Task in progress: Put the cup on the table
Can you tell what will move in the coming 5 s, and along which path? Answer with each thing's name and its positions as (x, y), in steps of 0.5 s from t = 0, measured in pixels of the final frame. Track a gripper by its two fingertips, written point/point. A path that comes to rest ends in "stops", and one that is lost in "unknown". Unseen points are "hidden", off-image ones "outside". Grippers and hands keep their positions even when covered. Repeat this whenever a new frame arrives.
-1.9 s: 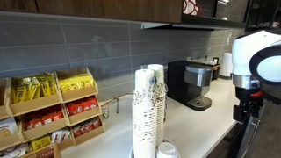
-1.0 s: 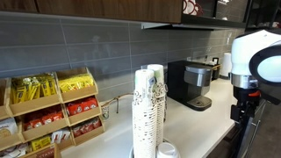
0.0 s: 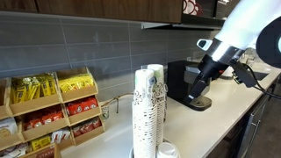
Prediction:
patterned paper cup: (155, 80) (155, 80) (155, 80) (155, 80) (155, 80) (155, 80) (155, 80) (155, 80) (154, 80) (153, 78) (151, 66)
gripper: (192, 91)/(187, 101) (188, 88)/(184, 98) (183, 78)/(178, 86) (175, 71)/(170, 77) (168, 64)/(163, 70) (166, 64)/(161, 70) (164, 67)/(159, 72) (161, 68)/(156, 73) (158, 69)/(154, 72) (157, 68)/(153, 71) (156, 56)/(152, 58)

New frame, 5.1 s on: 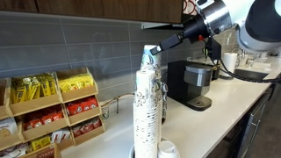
patterned paper cup: (151, 62) (153, 43) (164, 36) (180, 56) (198, 80) (199, 80) (204, 93) (206, 113) (201, 123) (199, 126) (199, 127)
gripper: (156, 51)/(152, 53) (159, 30)/(155, 31) (169, 23)/(164, 26) (181, 45)/(178, 50) (194, 68)/(193, 75) (195, 69)/(193, 75) (198, 82)/(198, 90) (198, 105)/(200, 114) (191, 114)/(194, 123) (191, 117)/(193, 125) (190, 119)/(192, 128)

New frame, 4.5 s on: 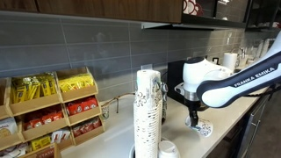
patterned paper cup: (199, 126) (199, 127) (198, 129) (196, 130) (195, 132) (196, 134) (197, 139) (197, 148) (197, 155) (199, 153) (201, 149)
gripper: (191, 117)/(193, 125) (190, 119)/(192, 128) (190, 119)/(191, 128) (190, 119)/(192, 128) (190, 117)/(193, 130) (190, 117)/(193, 130) (190, 117)/(193, 130) (191, 118)/(193, 131) (191, 119)/(194, 132) (191, 119)/(194, 132) (193, 112)/(198, 124)

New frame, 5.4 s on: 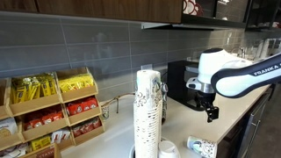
patterned paper cup: (202, 147) (202, 147) (202, 148) (202, 149) (202, 148) (202, 148) (202, 148) (201, 148) (198, 146) (197, 144) (196, 141)
gripper: (198, 109)/(209, 121) (203, 115)/(218, 126) (204, 117)/(218, 128) (204, 123)/(220, 135) (201, 124)/(218, 136) (201, 129)/(219, 140) (200, 136)/(218, 148) (197, 137)/(214, 149) (192, 135)/(207, 147) (188, 131)/(201, 143) (185, 127)/(198, 139)

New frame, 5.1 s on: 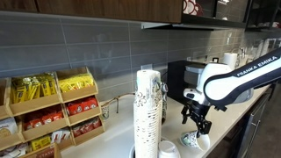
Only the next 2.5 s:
patterned paper cup: (195, 140) (192, 135) (187, 132) (185, 129) stops
gripper: (184, 124)/(196, 137) (180, 116)/(189, 129) (181, 110)/(187, 123) (183, 102)/(184, 114) (190, 95)/(188, 105) (197, 86)/(193, 95)

